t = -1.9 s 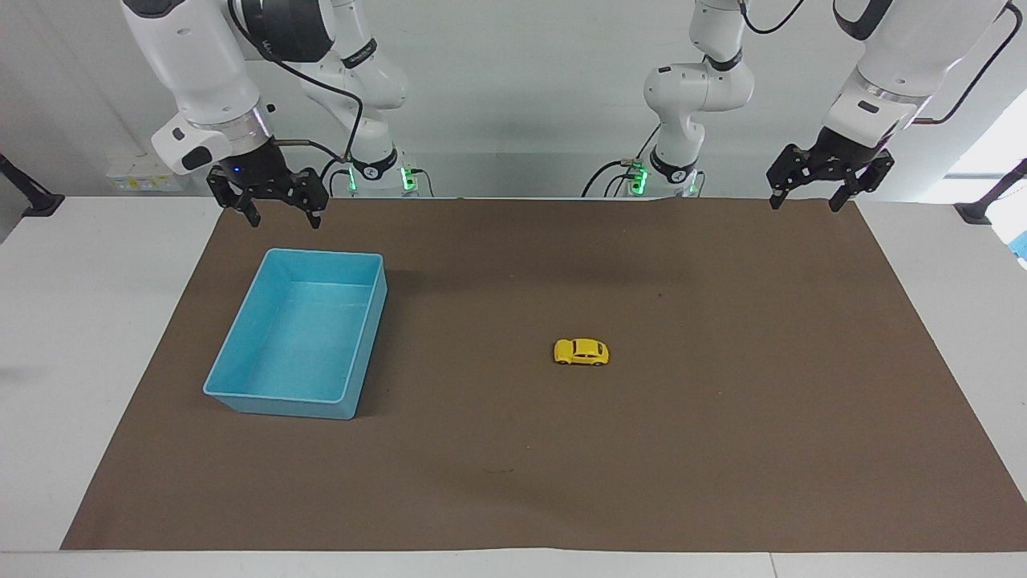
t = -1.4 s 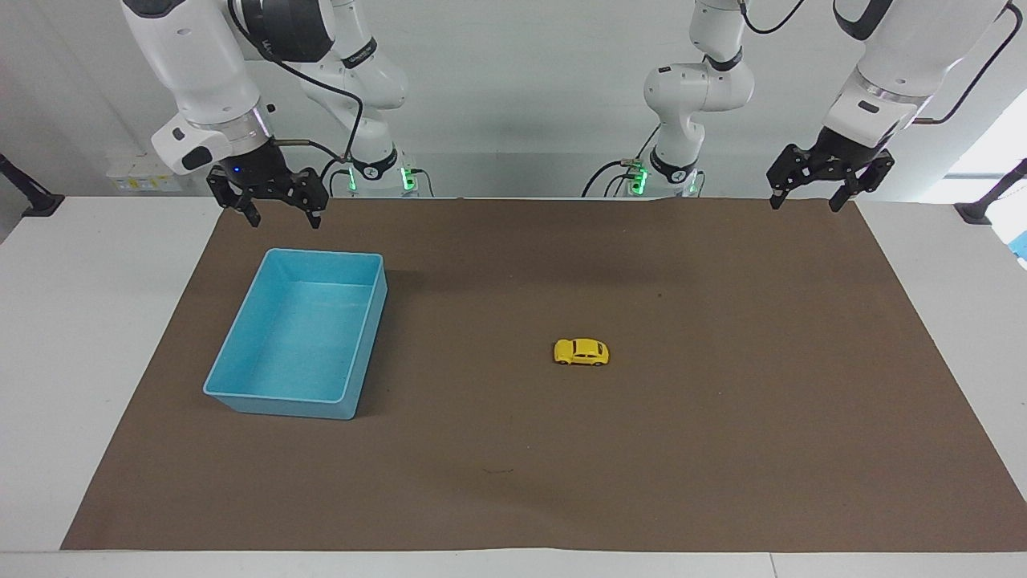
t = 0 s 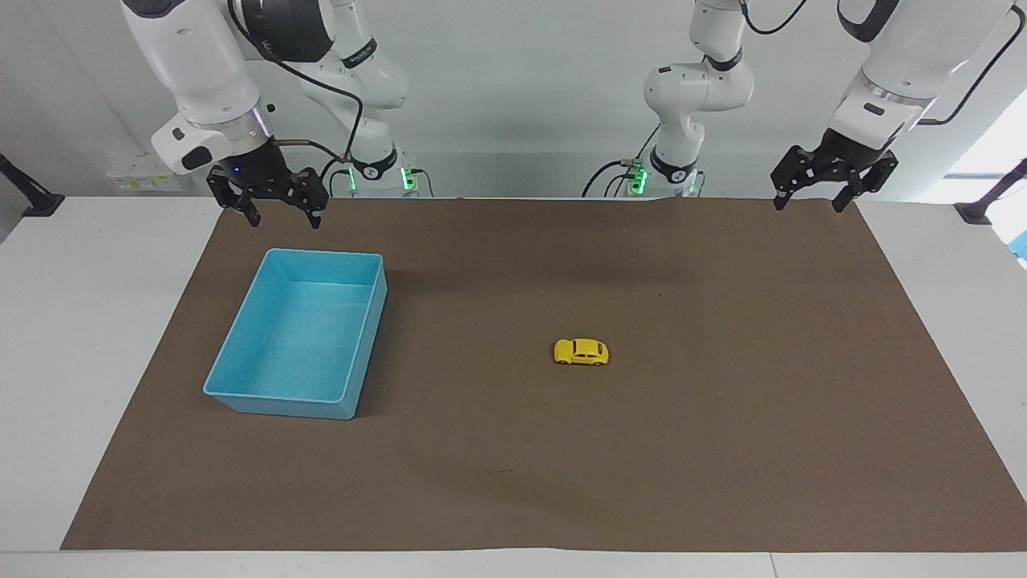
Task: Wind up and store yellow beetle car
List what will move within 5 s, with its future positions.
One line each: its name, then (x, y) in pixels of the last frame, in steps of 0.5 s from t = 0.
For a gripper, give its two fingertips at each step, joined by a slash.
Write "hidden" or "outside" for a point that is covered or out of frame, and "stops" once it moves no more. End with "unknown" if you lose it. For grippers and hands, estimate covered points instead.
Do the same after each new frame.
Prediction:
robot's left gripper: (782, 206)/(837, 206) (778, 218)/(829, 213) (771, 235)/(818, 225) (778, 258)/(808, 234) (761, 293)/(761, 256) (716, 328)/(699, 288) (676, 353)/(654, 313) (633, 362)/(613, 323) (601, 368)/(583, 330) (592, 372)/(575, 335) (585, 364)/(578, 345)

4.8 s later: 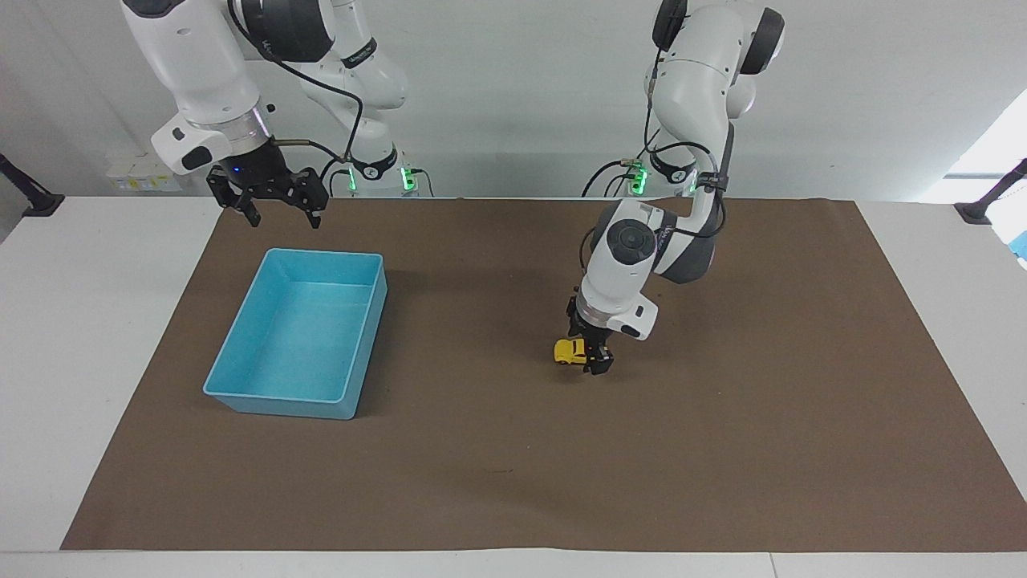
yellow beetle toy car: (581, 352) (581, 352) (586, 352) (605, 352) (622, 353) (628, 353) (601, 353) (492, 355) (397, 357) stops
robot's left gripper: (589, 370)/(576, 339) (583, 364)/(577, 344) (584, 364)/(580, 344) (603, 364)/(598, 344) (627, 365)/(622, 345) (633, 366)/(627, 345) (640, 369)/(630, 330) (646, 367)/(635, 327) (660, 370)/(647, 329) (674, 370)/(662, 330) (696, 361)/(697, 322)

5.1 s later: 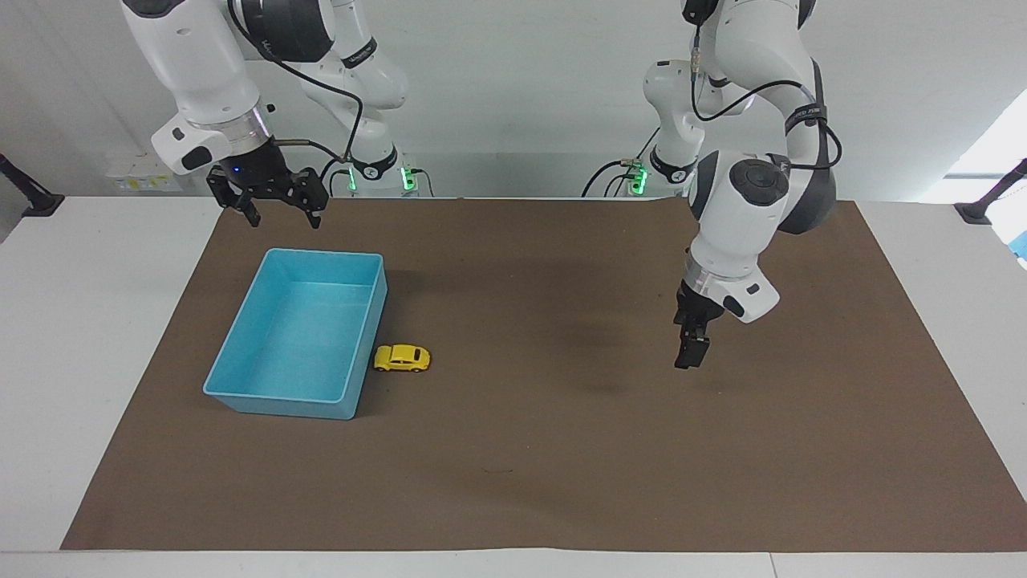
robot's left gripper: (705, 357)/(709, 318) (728, 336)/(751, 305) (753, 310)/(796, 295) (771, 289)/(821, 283) (787, 256)/(839, 250) (797, 213)/(853, 210) stops
robot's right gripper: (258, 222)/(314, 224) (256, 222)/(311, 224) (264, 224)/(320, 226) (300, 221)/(354, 228) (332, 223)/(379, 239) (349, 223)/(385, 249) (357, 221)/(378, 256) (373, 237)/(376, 278) (396, 268)/(392, 310) (399, 291)/(396, 333) (401, 306)/(397, 346)

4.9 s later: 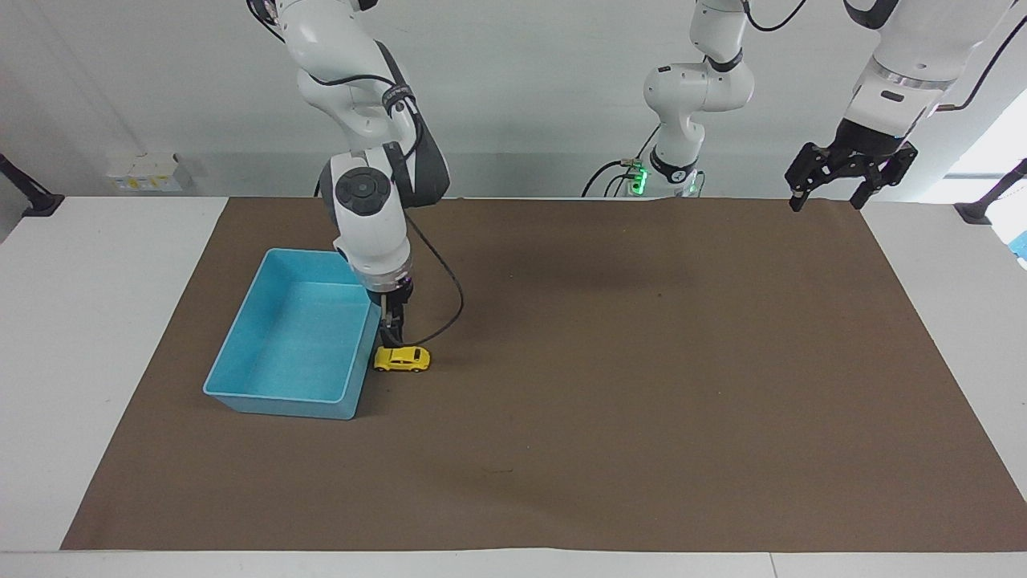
yellow beetle toy car: (401, 358) (401, 358) (401, 358) (400, 357) (398, 354) (400, 352) (406, 342) (411, 324) (398, 313) (364, 312) (331, 315)
robot's right gripper: (401, 304)/(397, 344) (404, 321)/(400, 360) (409, 334)/(406, 372) (407, 344)/(406, 368) (407, 347)/(406, 366) (415, 342)/(414, 362) (425, 329)/(424, 349) (422, 307)/(424, 327) (405, 299)/(412, 319) (369, 295)/(382, 312) (334, 300)/(352, 313)

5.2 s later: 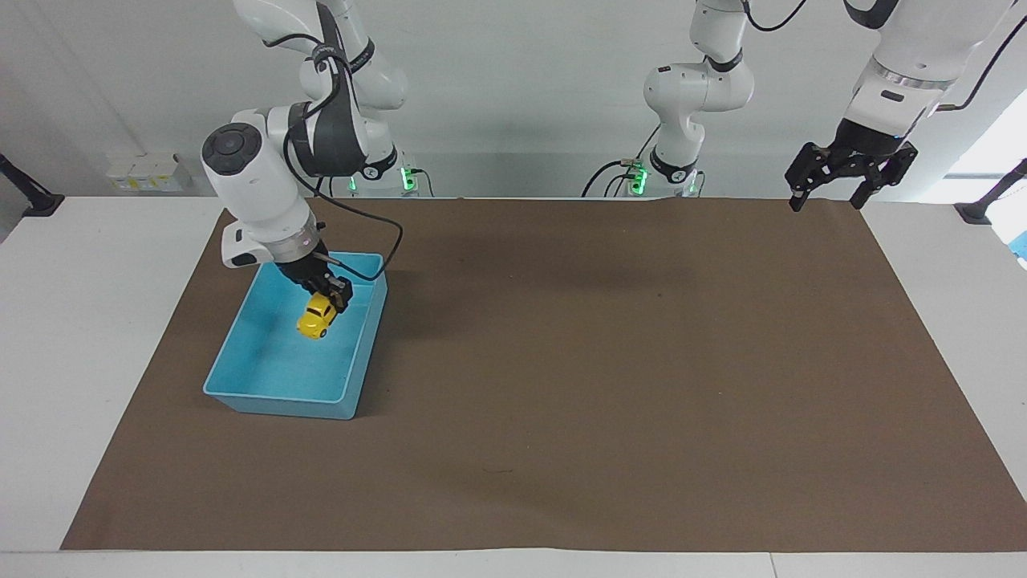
robot's right gripper: (319, 297)/(339, 307) (302, 293)/(325, 298) (307, 304)/(330, 308) (313, 312)/(334, 315) (315, 318)/(336, 321) (304, 314)/(344, 319) (287, 303)/(331, 308) (295, 291)/(343, 295) (279, 259)/(330, 264) (262, 228)/(316, 234) (250, 213)/(305, 219)

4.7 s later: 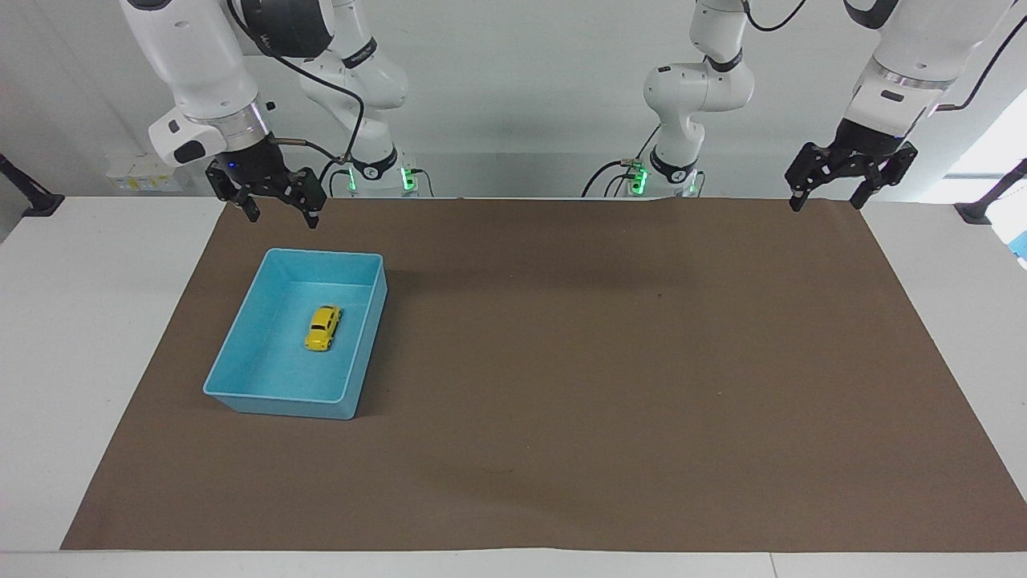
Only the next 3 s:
robot's right gripper: (257, 218)/(312, 224) (247, 204)/(302, 210) (244, 200)/(300, 207) (249, 200)/(306, 206) (255, 199)/(312, 204) stops

